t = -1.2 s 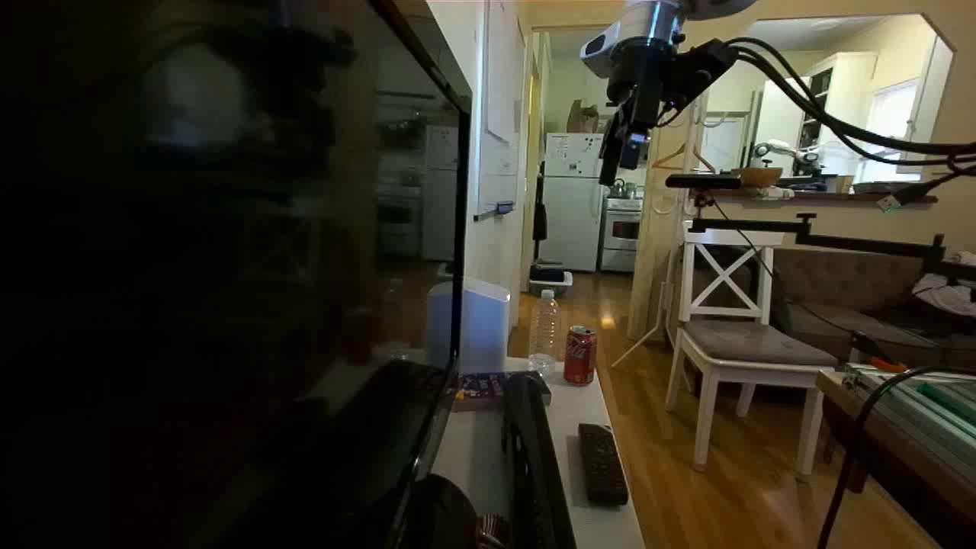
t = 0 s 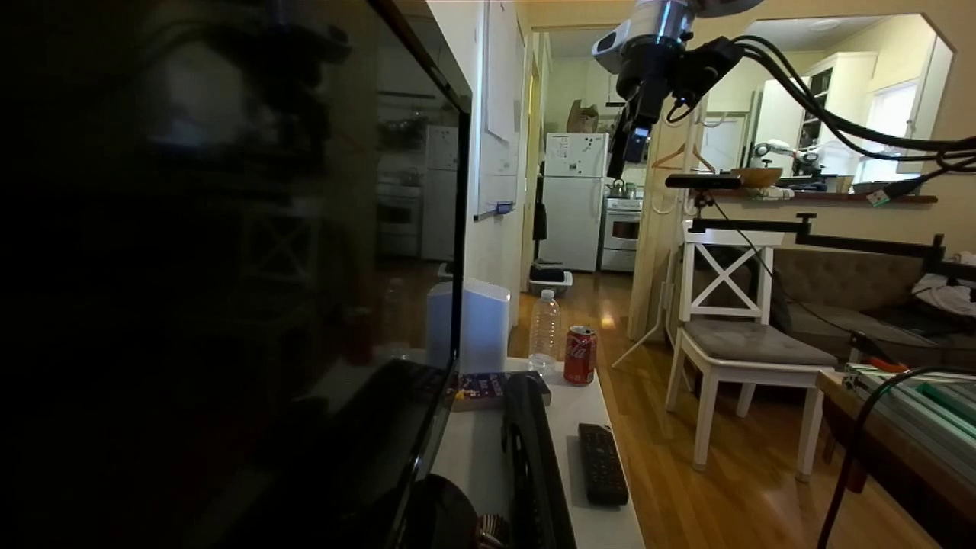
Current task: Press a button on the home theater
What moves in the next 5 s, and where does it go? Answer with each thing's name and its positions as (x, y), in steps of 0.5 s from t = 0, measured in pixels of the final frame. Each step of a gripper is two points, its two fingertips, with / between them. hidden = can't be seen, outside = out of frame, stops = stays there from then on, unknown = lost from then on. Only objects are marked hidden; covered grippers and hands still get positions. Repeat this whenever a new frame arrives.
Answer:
gripper: (616, 177)/(631, 163) (648, 145)/(657, 127) (649, 145)/(657, 127) (650, 162)/(681, 142) (648, 192)/(711, 179) (640, 199)/(705, 191) (623, 239)/(686, 241) (584, 303)/(631, 329) (578, 368)/(617, 410) (569, 377)/(608, 424) (540, 435)/(569, 488)

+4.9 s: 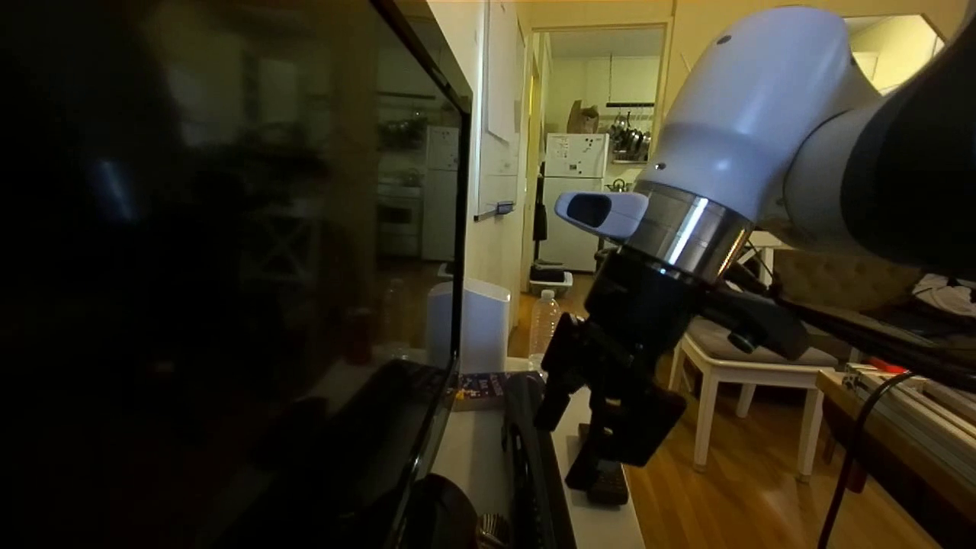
gripper: (544, 426)/(577, 482) (522, 475)/(528, 495) (524, 515)/(524, 516) (534, 524)/(534, 525) (533, 532)/(534, 533) (518, 530)/(518, 531) (527, 535)/(527, 535) (527, 536)/(527, 537) (517, 537)/(517, 537) (531, 517)/(531, 517) (560, 469)/(560, 470)

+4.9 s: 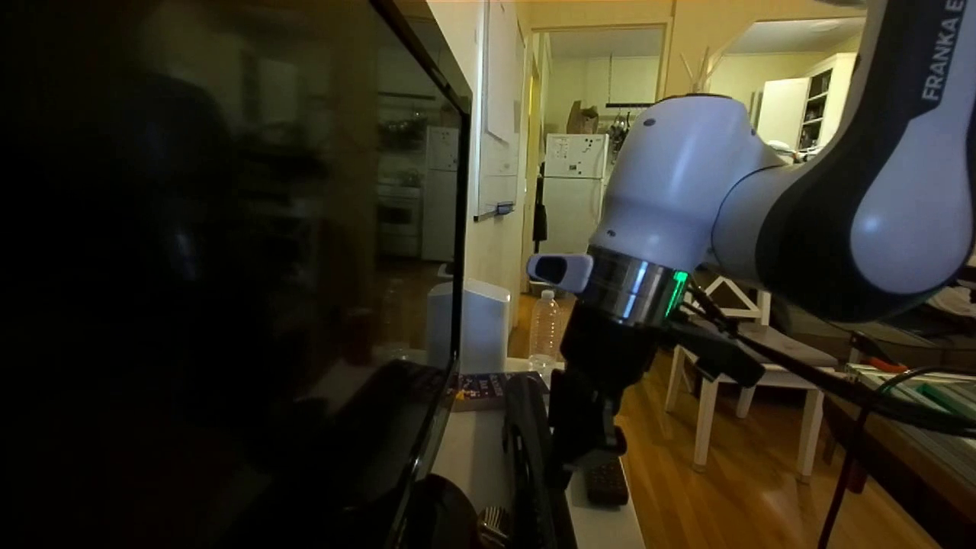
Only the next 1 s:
gripper: (552, 483)/(553, 483) (569, 395)/(582, 415) (580, 265)/(616, 299)

